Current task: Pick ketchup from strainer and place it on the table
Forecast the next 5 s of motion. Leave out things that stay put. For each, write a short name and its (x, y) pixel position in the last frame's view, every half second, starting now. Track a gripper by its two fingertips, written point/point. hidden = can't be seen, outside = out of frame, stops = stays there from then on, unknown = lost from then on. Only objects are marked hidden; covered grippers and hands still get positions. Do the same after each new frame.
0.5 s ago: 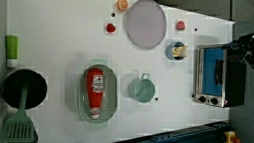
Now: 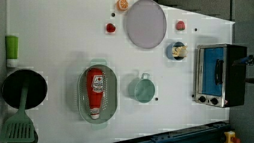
red ketchup bottle: (95, 92) (95, 92) (95, 92) (95, 92) (95, 92) (97, 91) (99, 91) (102, 91) (115, 87) (139, 79) (184, 55)
black robot gripper: (233, 64)/(245, 80) (190, 73)/(200, 87) (147, 83)/(155, 93) (104, 93)/(110, 99) (96, 91)/(102, 95) (92, 93)/(102, 94) (93, 90)/(105, 91) (95, 87)/(107, 88) (107, 80)/(121, 82) (131, 70)/(145, 72) (175, 47)/(191, 49)

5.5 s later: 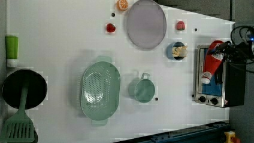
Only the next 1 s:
red ketchup bottle: (212, 60) (193, 67) (175, 74)
black robot gripper: (209, 52)/(222, 54) (190, 59)/(202, 62) (170, 67)/(182, 69)

